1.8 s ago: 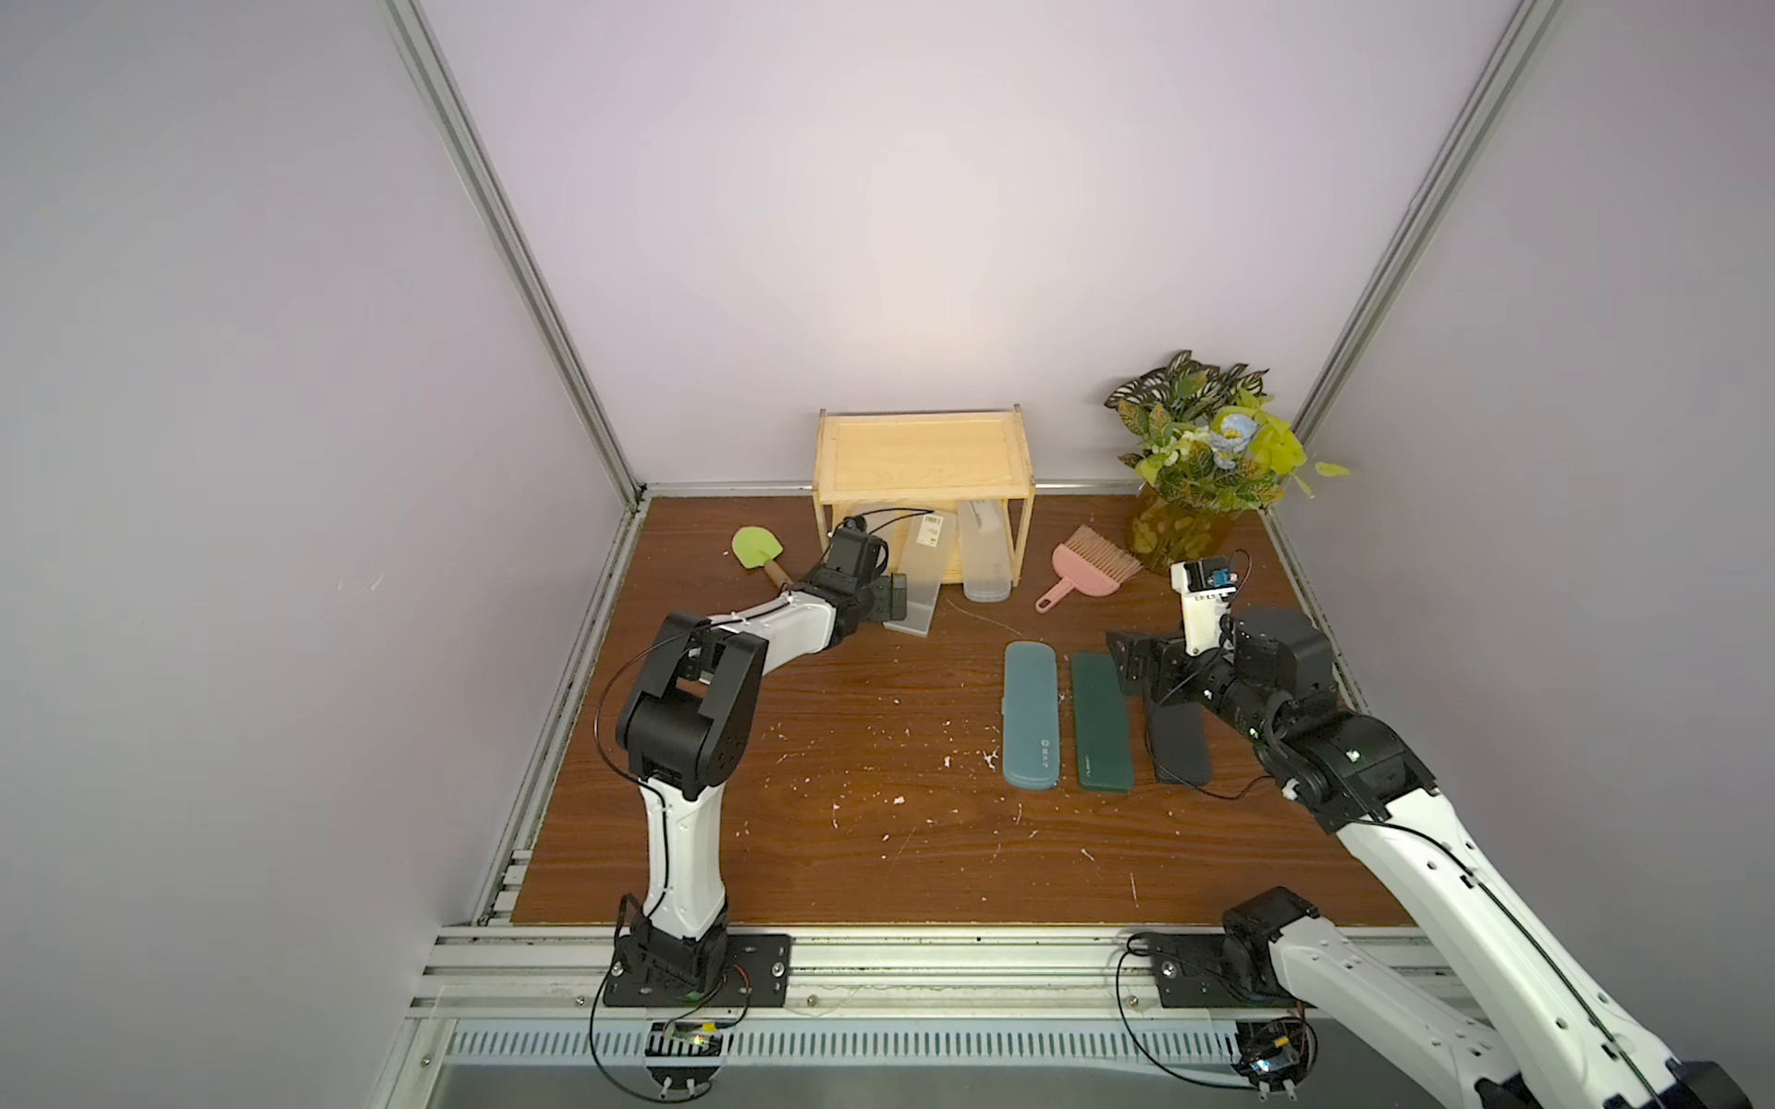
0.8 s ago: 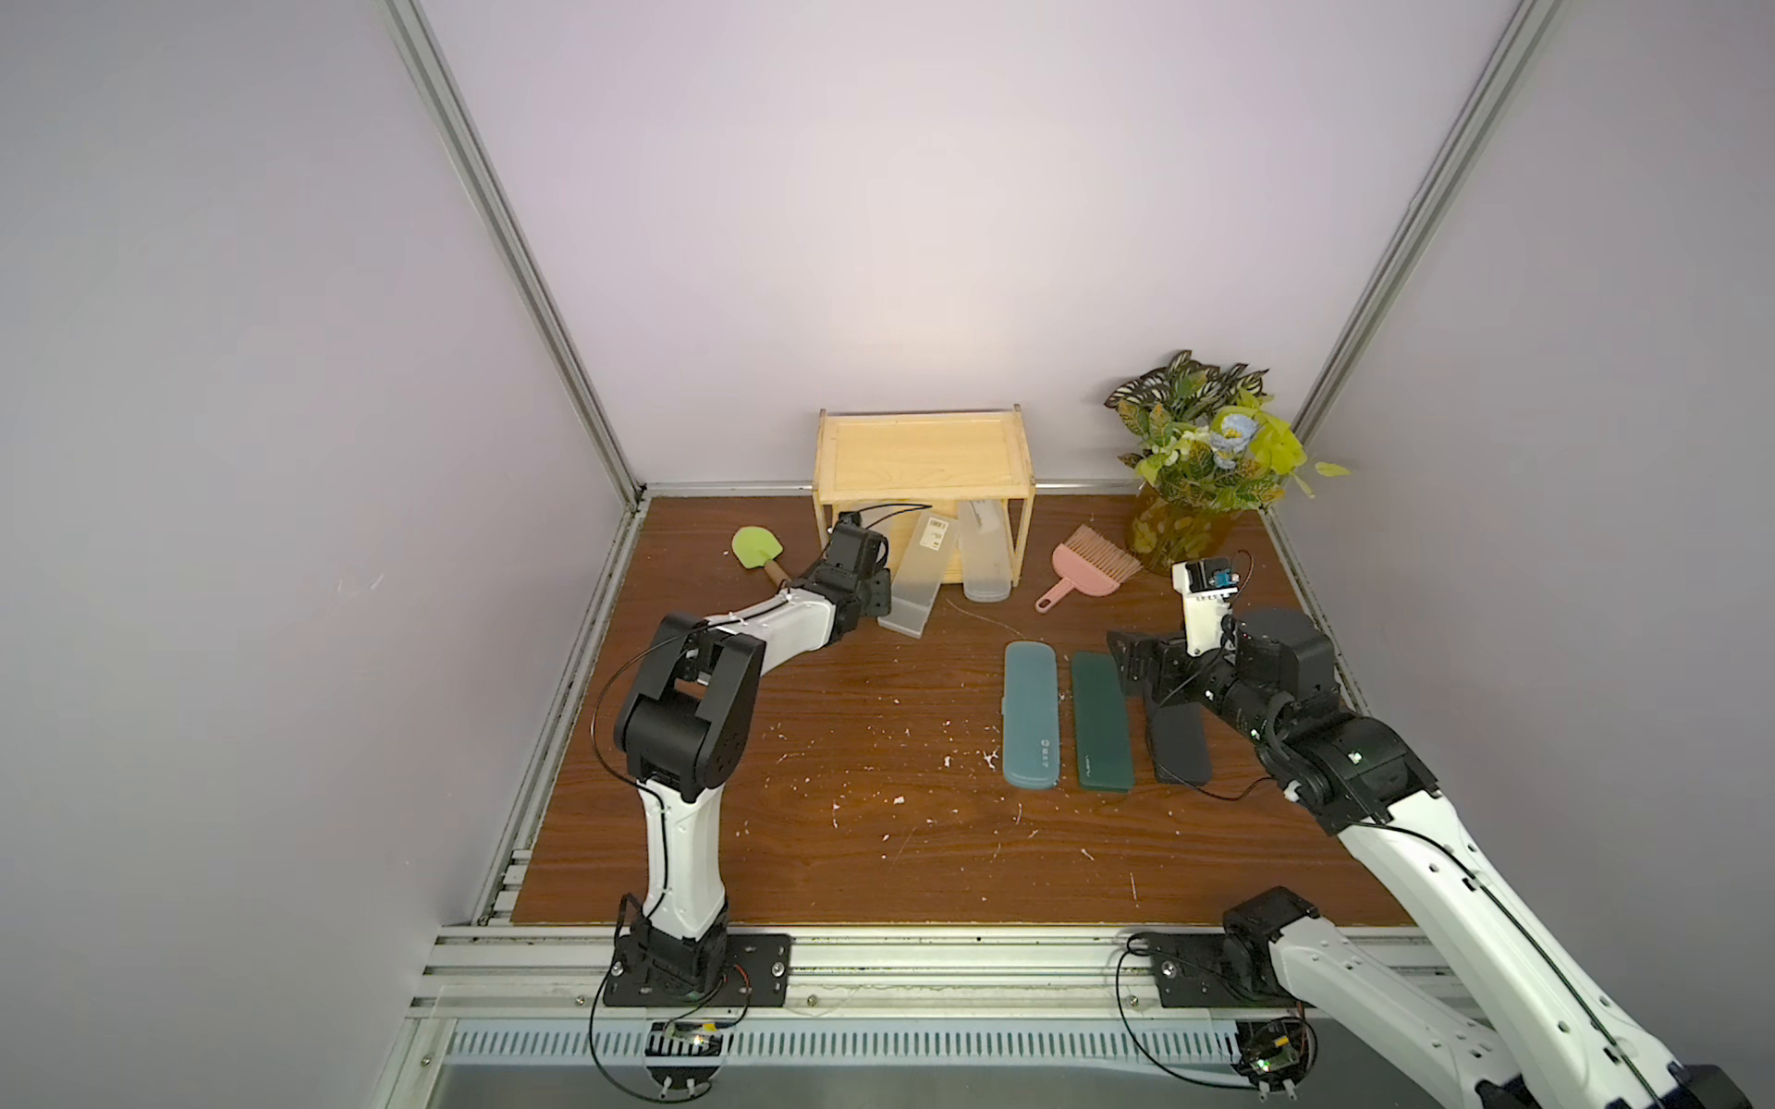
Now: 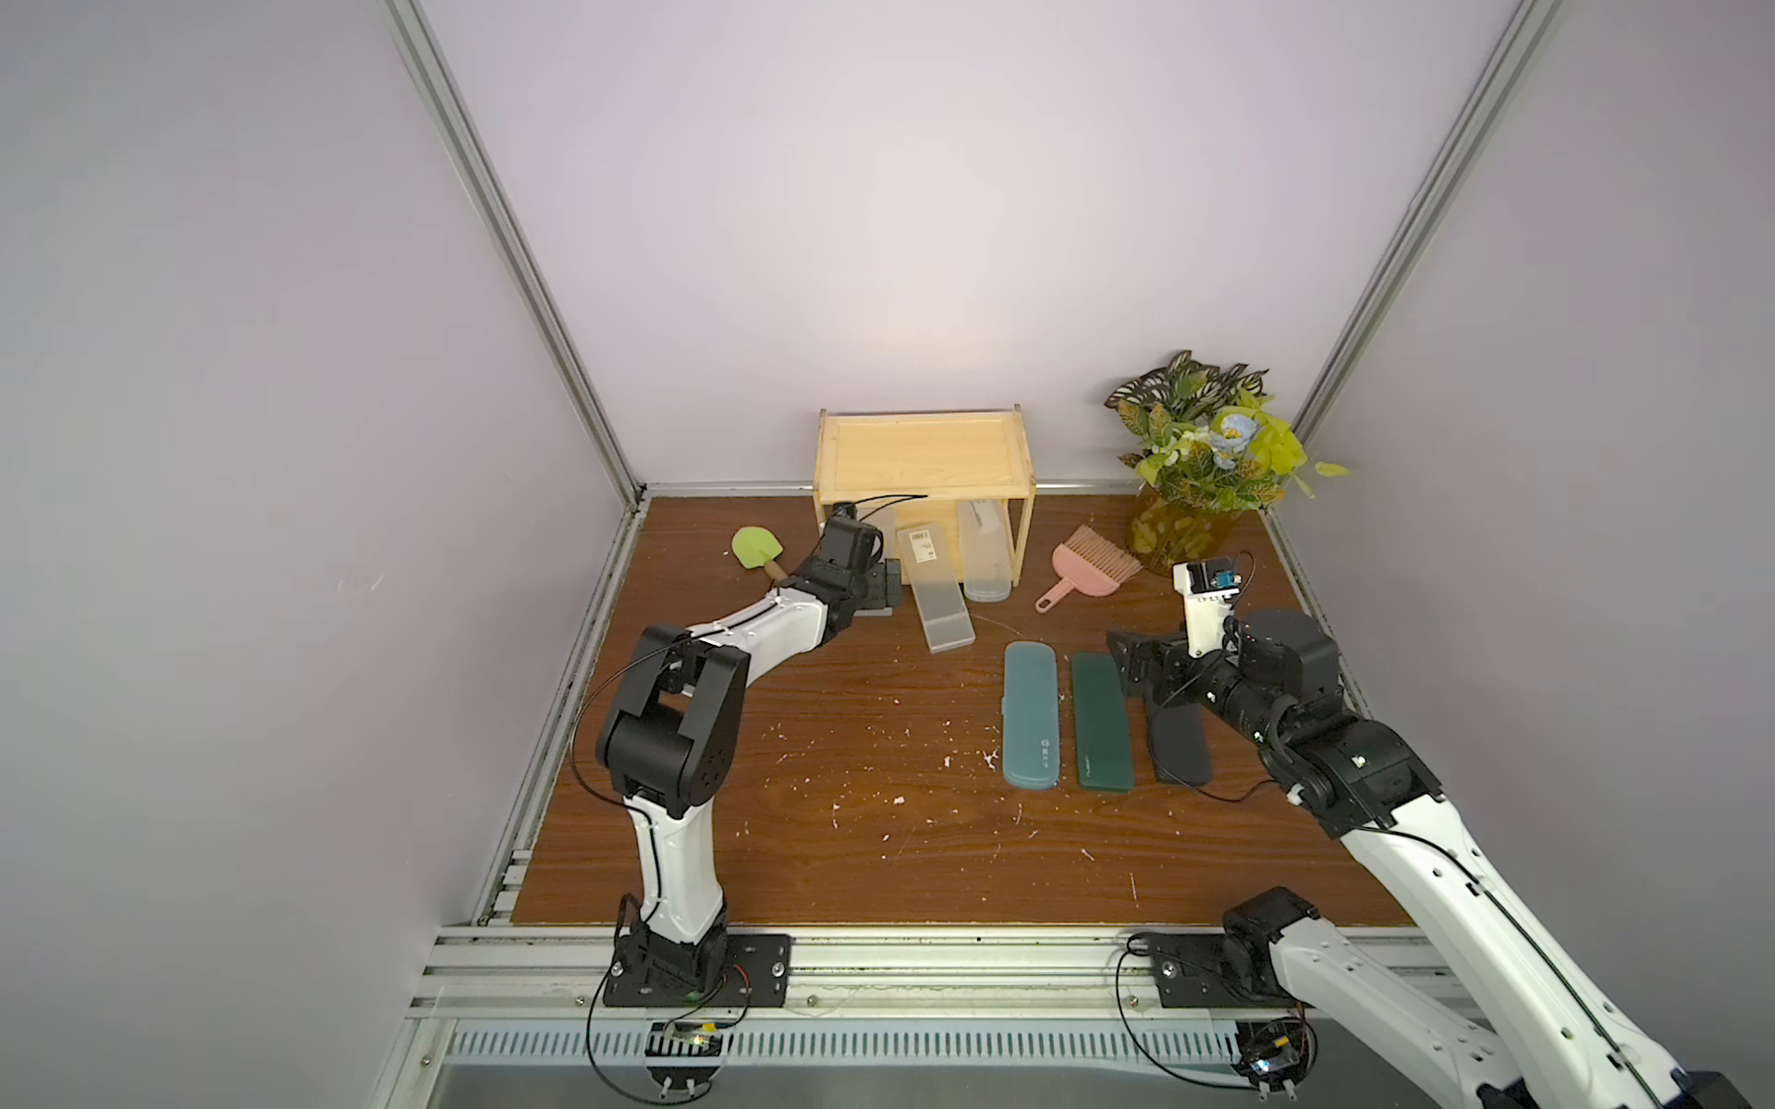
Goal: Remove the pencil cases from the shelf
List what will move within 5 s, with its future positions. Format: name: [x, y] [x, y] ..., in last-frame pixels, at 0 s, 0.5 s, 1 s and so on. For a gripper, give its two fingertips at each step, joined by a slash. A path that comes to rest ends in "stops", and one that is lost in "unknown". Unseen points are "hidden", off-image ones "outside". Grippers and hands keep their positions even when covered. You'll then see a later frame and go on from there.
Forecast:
translucent rectangular pencil case: [868, 560] [870, 560] [871, 560] [869, 566] [874, 601] [894, 668] [920, 724] [945, 725] [965, 726] stops
robot's left gripper: [832, 578]/[891, 573] [837, 586]/[894, 582] [848, 587]/[890, 584] [848, 592]/[886, 590] [852, 617]/[893, 615] [876, 706]/[922, 706] [896, 778]/[941, 778] [938, 774]/[982, 774] [948, 770]/[993, 771] stops

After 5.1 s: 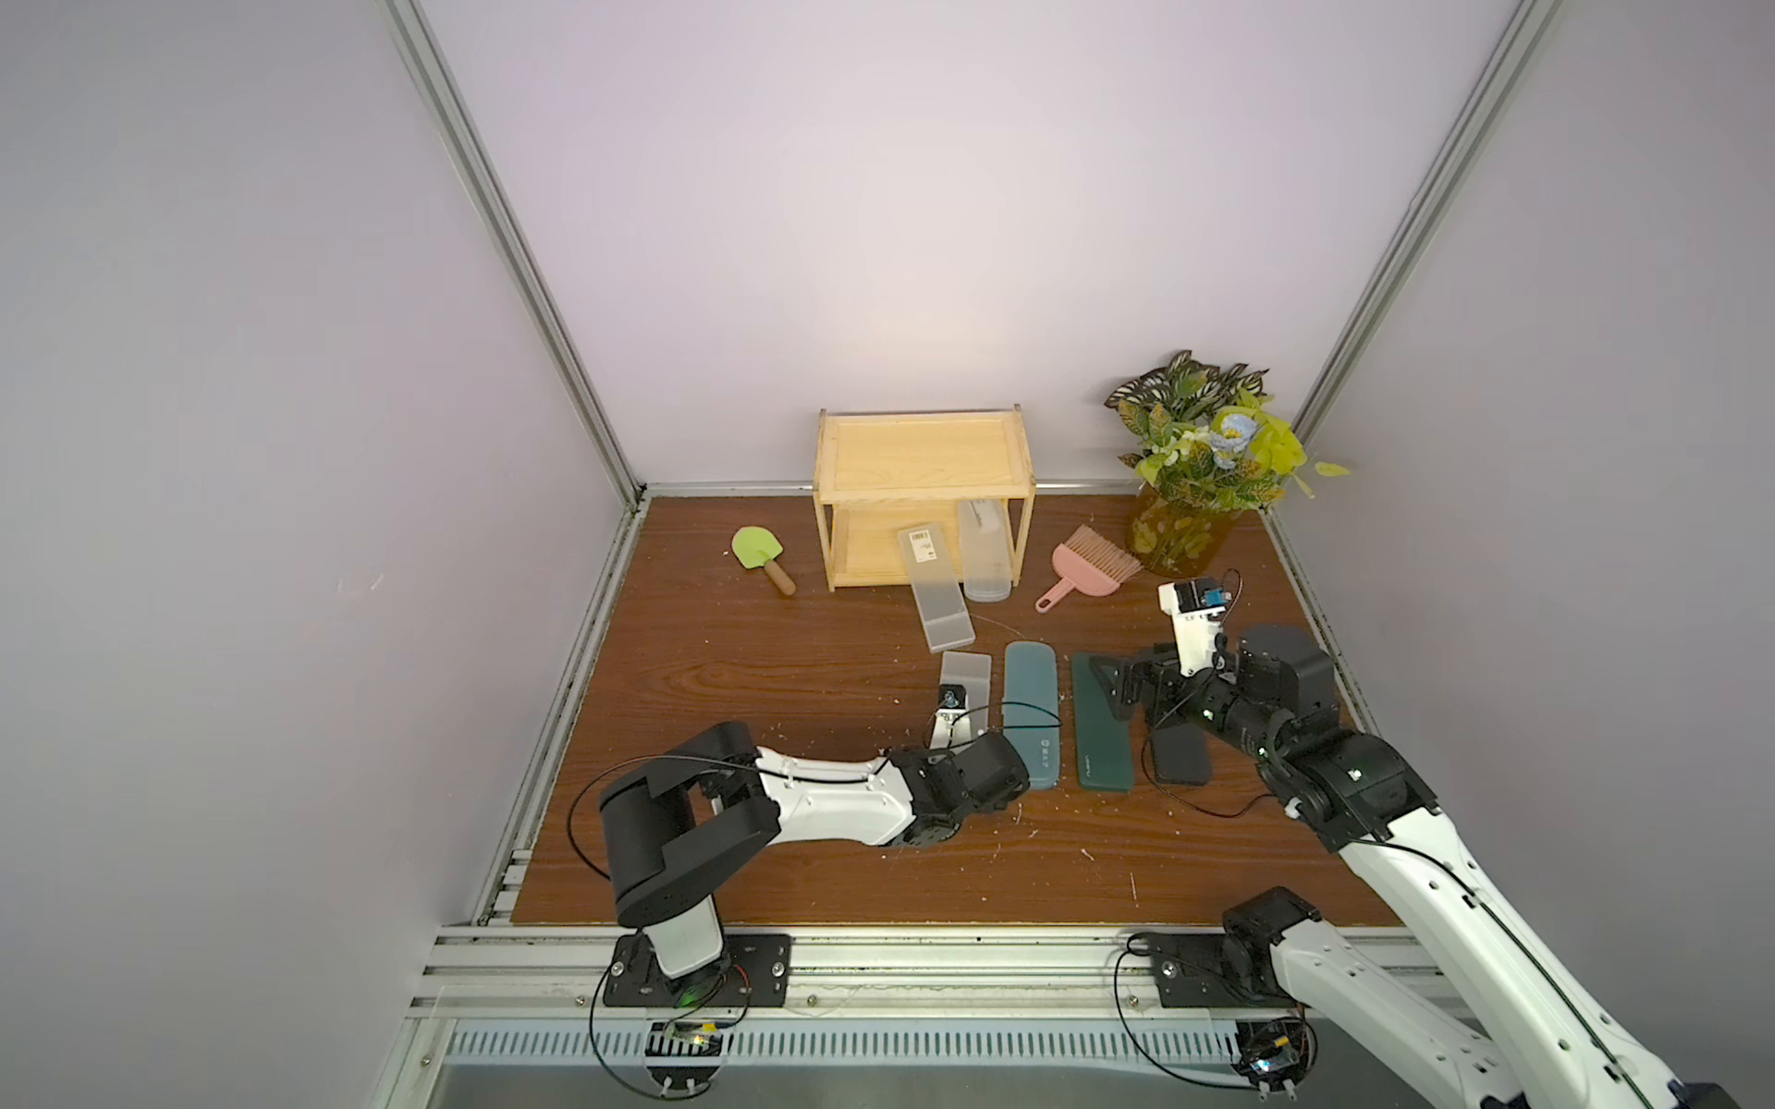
translucent rectangular pencil case: [935, 585] [935, 585] [935, 585] [941, 585] [943, 588] [943, 591] [939, 591] [919, 591] [900, 591] [894, 595] [880, 601]
robot's left gripper: [937, 762]/[996, 762] [915, 654]/[981, 643] [929, 604]/[990, 594] [911, 613]/[969, 605] [921, 606]/[978, 598] [927, 611]/[983, 601] [928, 610]/[982, 599] [912, 605]/[960, 594] [876, 607]/[928, 592] [881, 606]/[918, 597] [870, 601]/[910, 595]

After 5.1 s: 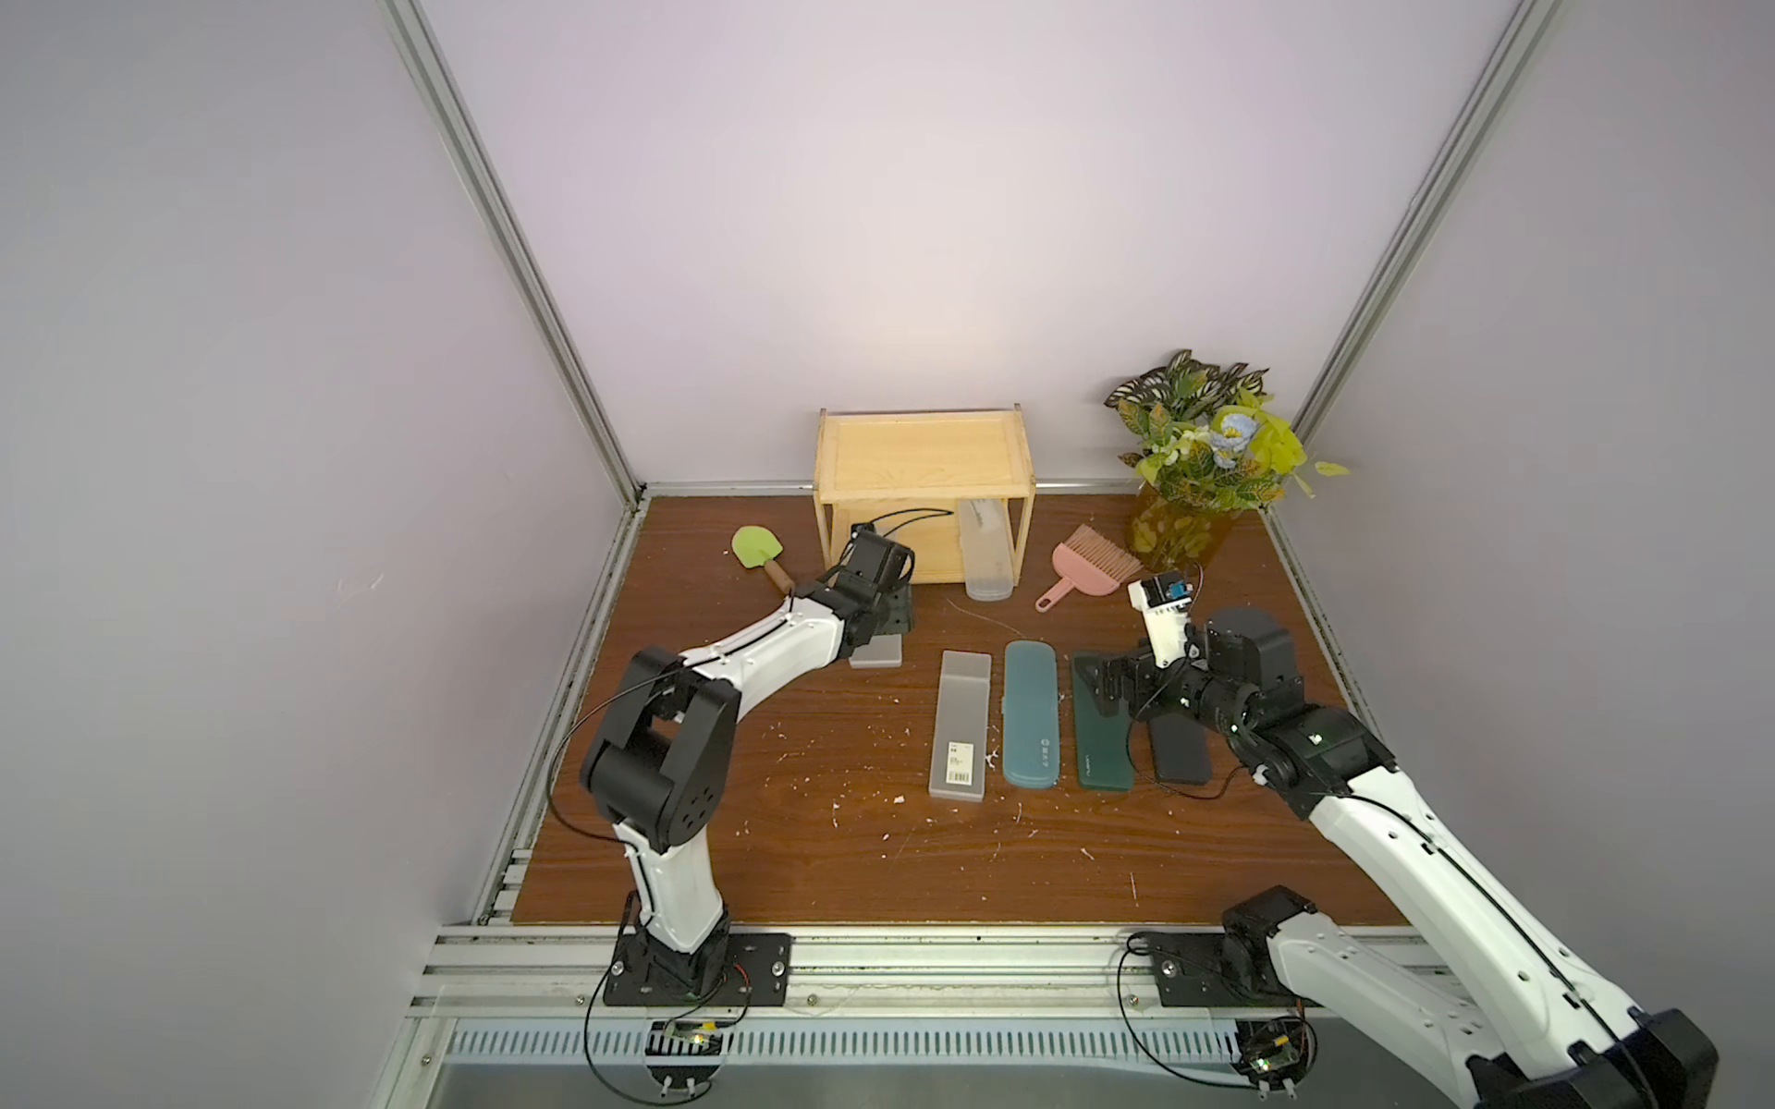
translucent rectangular pencil case: [876, 602] [854, 699] [872, 723] [884, 721] stops
robot's left gripper: [863, 609]/[904, 604] [842, 709]/[885, 710] [866, 734]/[908, 733] [872, 730]/[919, 728] [873, 719]/[929, 716] [915, 615]/[978, 612] [958, 597]/[1016, 597] [967, 588]/[1024, 590] [973, 585]/[1029, 587] [975, 584]/[1022, 587] [960, 599]/[1006, 604]

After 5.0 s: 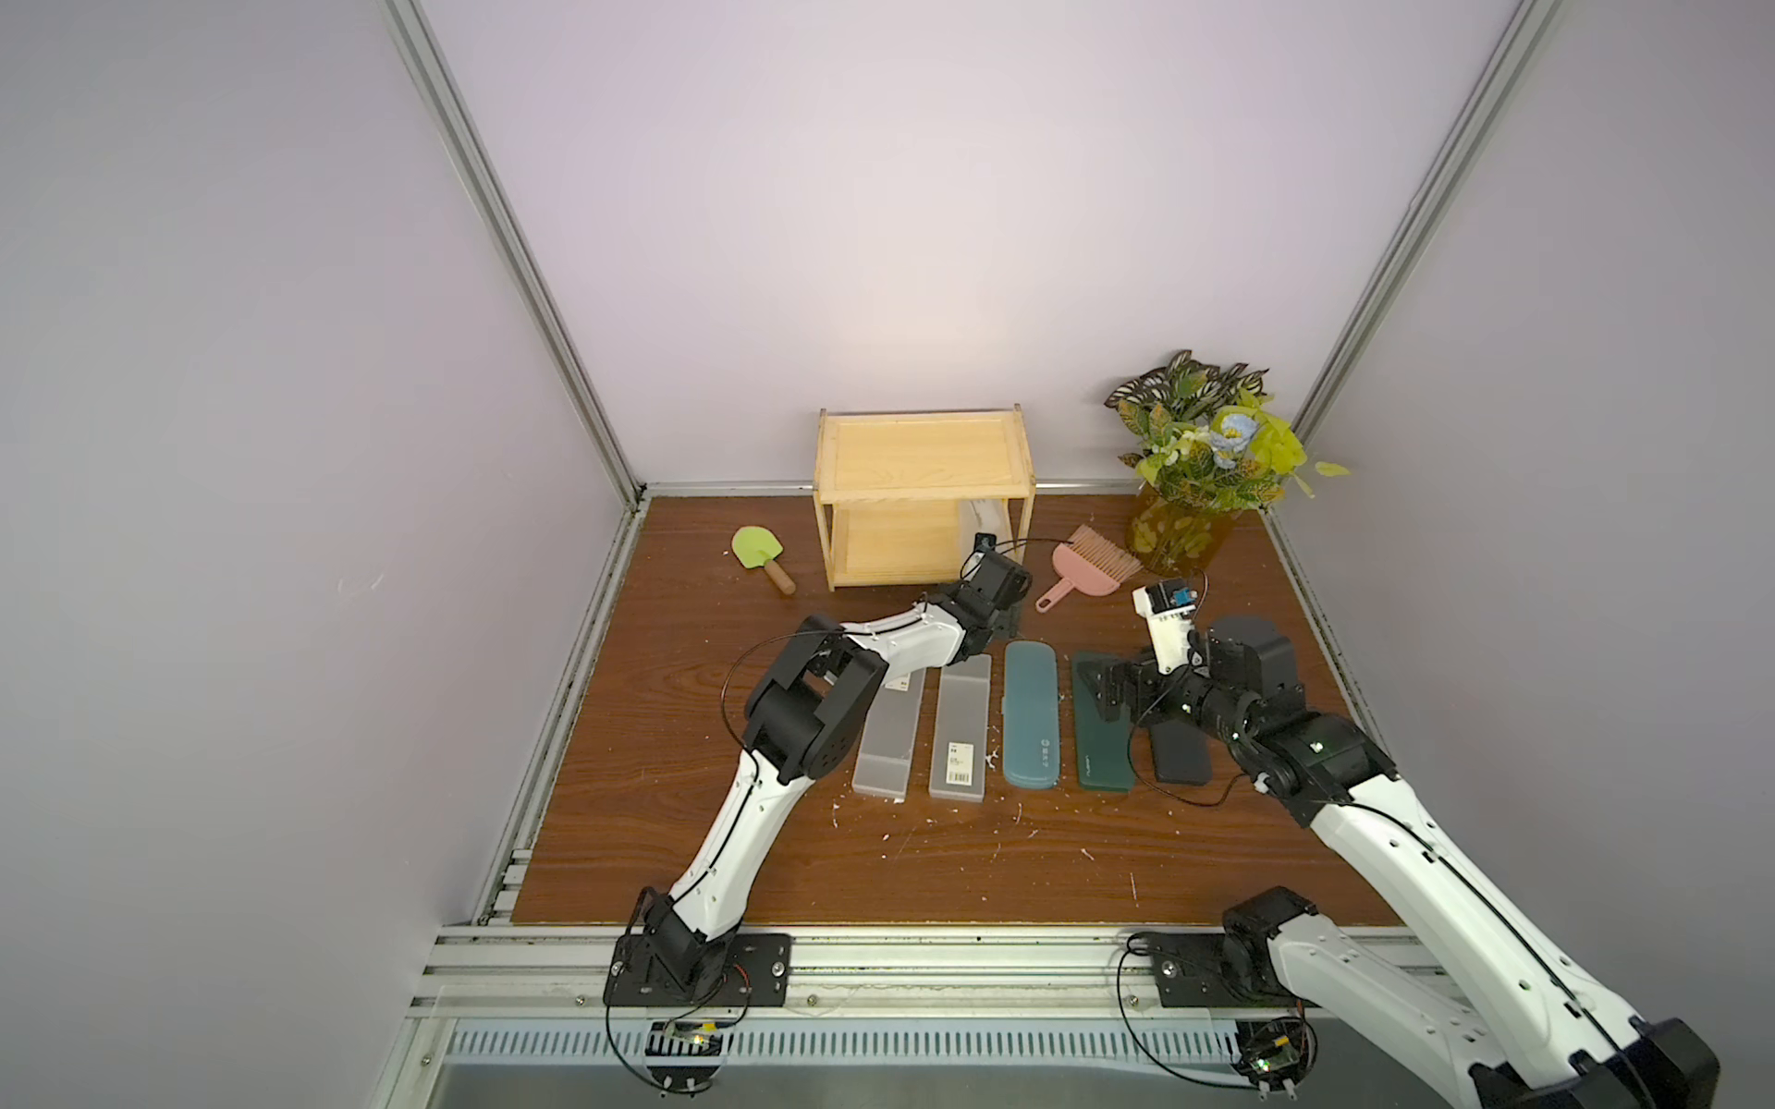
robot's left gripper: [960, 599]/[1006, 604] [958, 590]/[1015, 595] [964, 565]/[1021, 567] [961, 570]/[1017, 572] [962, 572]/[1018, 574] [951, 573]/[1006, 574] [943, 573]/[999, 575] [955, 568]/[1002, 570] [955, 571]/[1001, 573] [958, 571]/[996, 573] [937, 586]/[976, 590]

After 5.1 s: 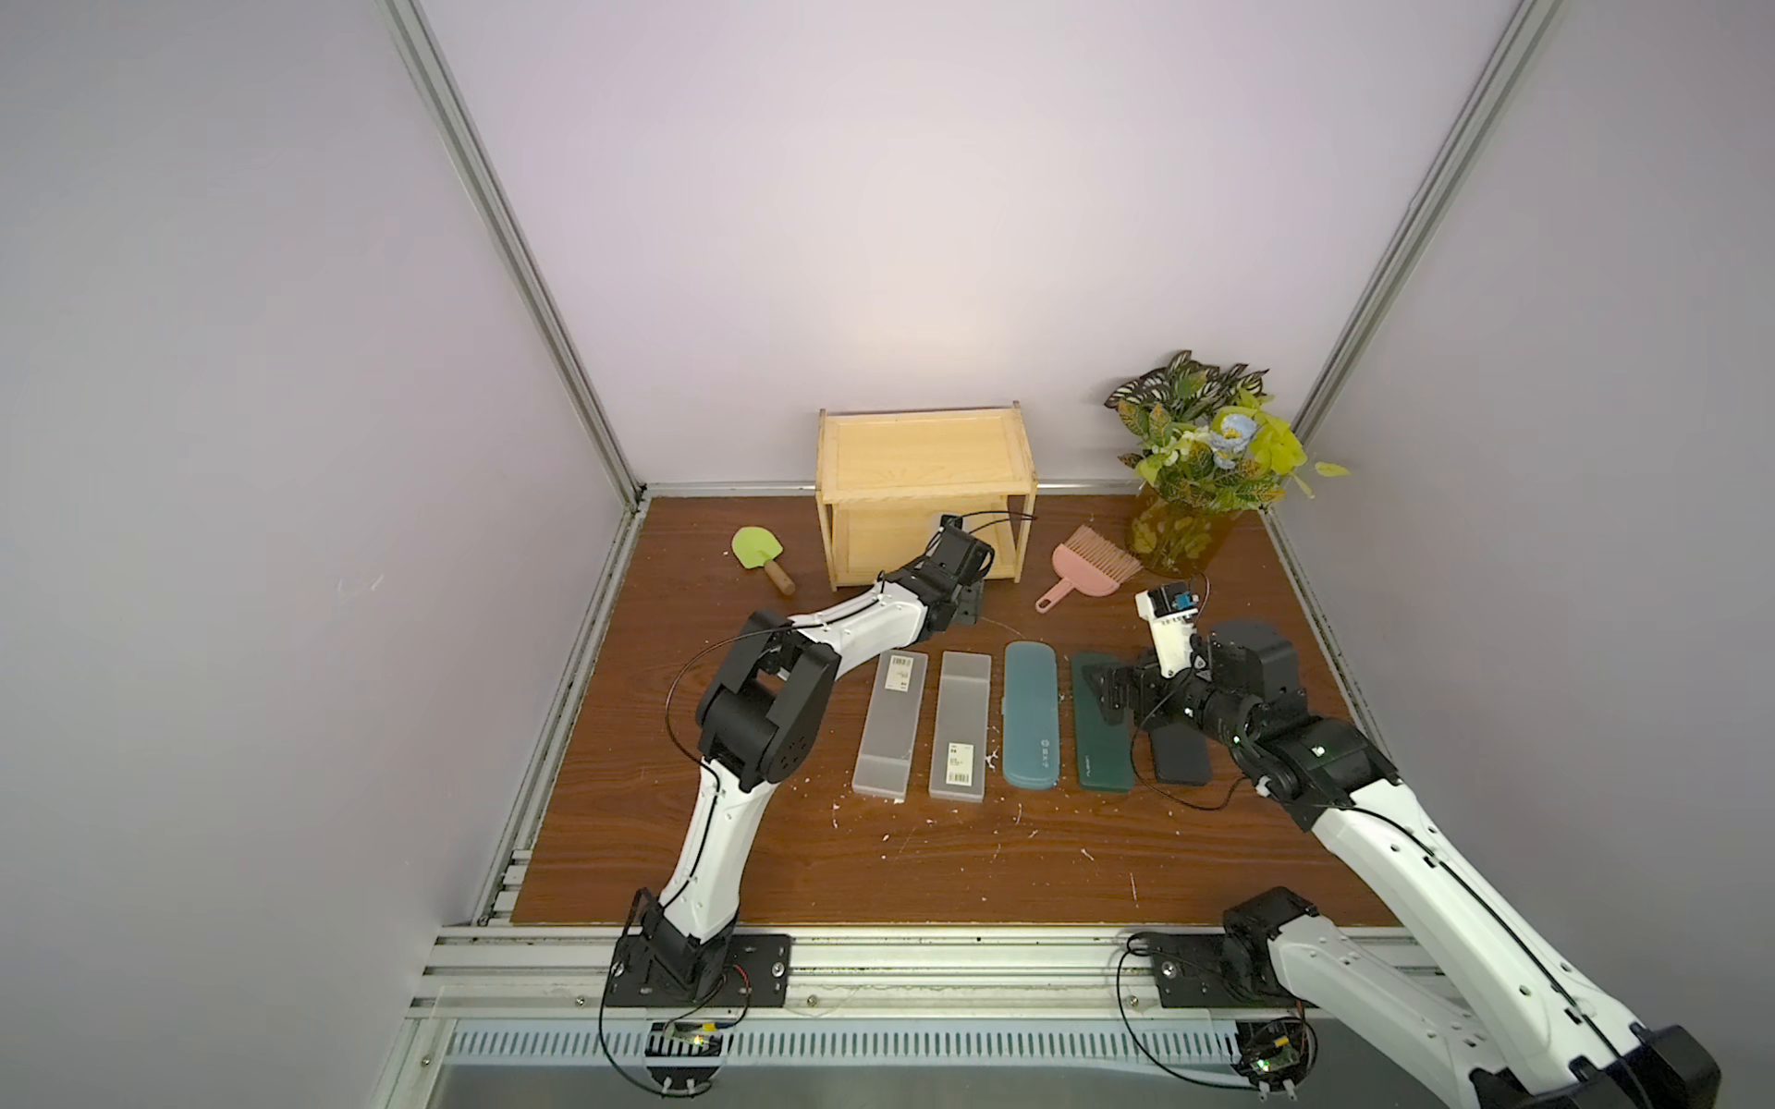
translucent rounded pencil case: [962, 552] [939, 566] [888, 599] [820, 651] [808, 706] [814, 718] stops
robot's left gripper: [931, 589]/[970, 593] [905, 609]/[946, 614] [874, 621]/[918, 626] [802, 691]/[849, 690] [788, 741]/[835, 738] [792, 756]/[837, 753] [778, 756]/[845, 750] [755, 693]/[826, 682] [686, 646]/[757, 631] stops
robot's right gripper: [1086, 669]/[1147, 653] [1087, 669]/[1148, 652] [1083, 668]/[1144, 651] [1071, 669]/[1128, 653] [1072, 664]/[1128, 649] [1072, 663]/[1129, 650] [1072, 664]/[1129, 650] [1073, 642]/[1131, 626] [1100, 584]/[1171, 572] [1133, 646]/[1201, 637] [1146, 671]/[1214, 669]

